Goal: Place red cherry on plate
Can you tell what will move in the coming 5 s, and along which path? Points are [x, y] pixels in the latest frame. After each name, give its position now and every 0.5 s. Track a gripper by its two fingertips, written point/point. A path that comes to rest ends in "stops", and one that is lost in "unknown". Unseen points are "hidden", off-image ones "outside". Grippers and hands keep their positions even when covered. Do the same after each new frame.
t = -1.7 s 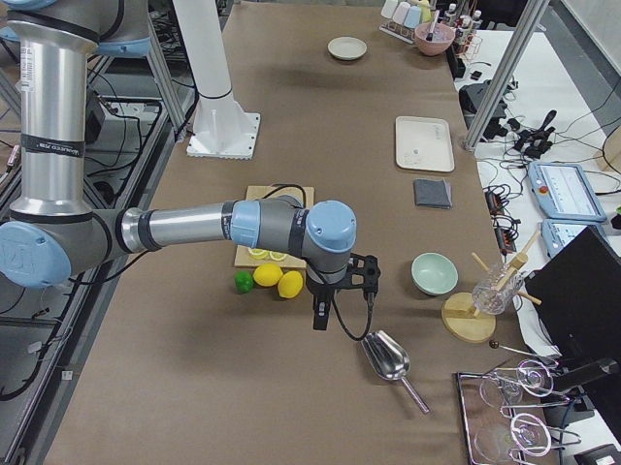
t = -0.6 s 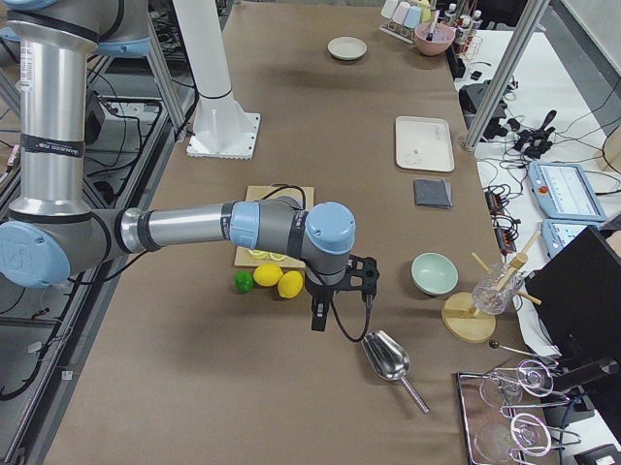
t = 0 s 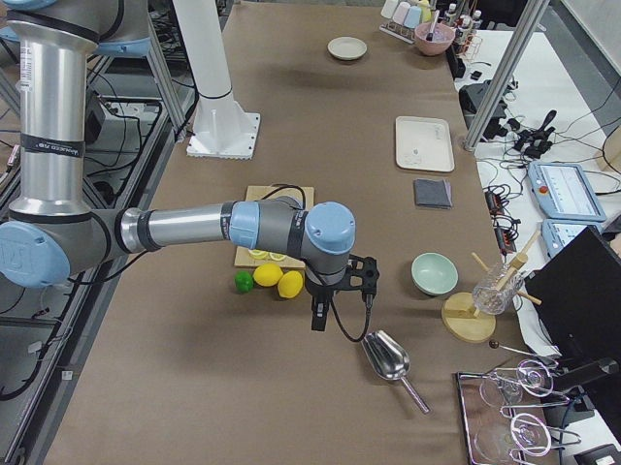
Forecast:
robot's left gripper: outside outside outside outside outside/[356, 6] [356, 14]/[354, 21] [352, 28]/[351, 34] [349, 35]/[347, 41] [346, 39]/[344, 45] [343, 43]/[342, 46] [342, 44]/[341, 46]
robot's right gripper: [321, 288]/[318, 324] [323, 286]/[321, 322] [325, 285]/[323, 320] [328, 283]/[327, 319] [331, 275]/[331, 310] [333, 272]/[334, 308] stops

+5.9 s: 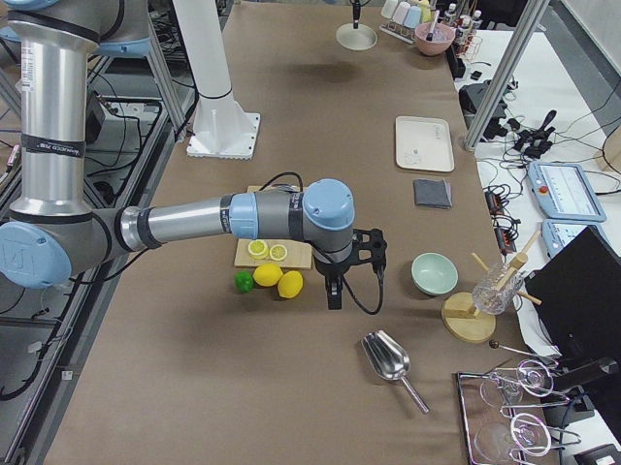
round cream plate: [356, 37] [356, 57] [356, 78] [356, 98] [347, 114] [337, 129] [334, 135] stops
robot's left gripper: [355, 31]/[356, 31] [366, 31]/[366, 31] [364, 61]/[365, 61] [349, 89]/[350, 89] [328, 116]/[329, 116] [326, 122]/[326, 122] [331, 113]/[337, 117] [337, 106]/[344, 112] stops
robot's right gripper: [334, 268]/[336, 303] [339, 250]/[342, 283] [345, 204]/[353, 231] [331, 178]/[341, 201] [322, 171]/[332, 192] [313, 163]/[323, 183] [308, 167]/[317, 186] [300, 178]/[313, 196] [292, 189]/[305, 206] [288, 195]/[301, 211] [286, 199]/[297, 213]

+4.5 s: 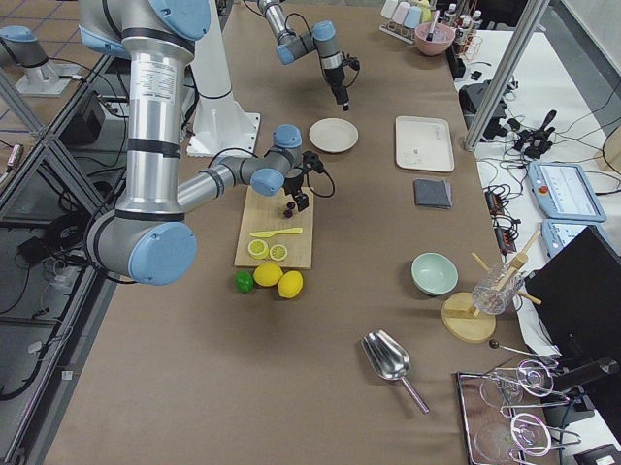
pair of dark red cherries: [289, 209] [289, 209] [295, 200] [305, 185] [314, 165] [323, 145] [329, 132] stops
robot's left gripper: [340, 105]/[346, 112] [340, 105]/[346, 111] [341, 105]/[347, 111] [347, 101]/[351, 108] [367, 85]/[368, 94] [371, 79]/[372, 89] [375, 74]/[376, 83] [381, 65]/[382, 74] [381, 49]/[380, 59] [379, 9]/[377, 18] outside
robot's right gripper: [288, 195]/[301, 211] [286, 199]/[297, 213] [290, 202]/[294, 207] [304, 179]/[308, 185] [318, 141]/[321, 146] [328, 123]/[330, 128] [331, 131]/[332, 135] [331, 124]/[333, 133] [342, 107]/[344, 122] [362, 139]/[366, 158] [364, 204]/[371, 231]

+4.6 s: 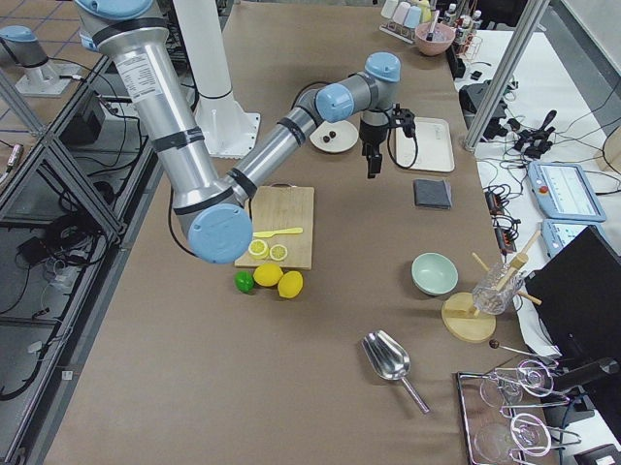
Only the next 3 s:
robot's left gripper: outside/[375, 8] outside stops
robot's right gripper: [365, 156]/[370, 177] [358, 225]/[364, 254] [336, 287]/[336, 322] [329, 304]/[328, 340] [334, 301]/[333, 336] stops

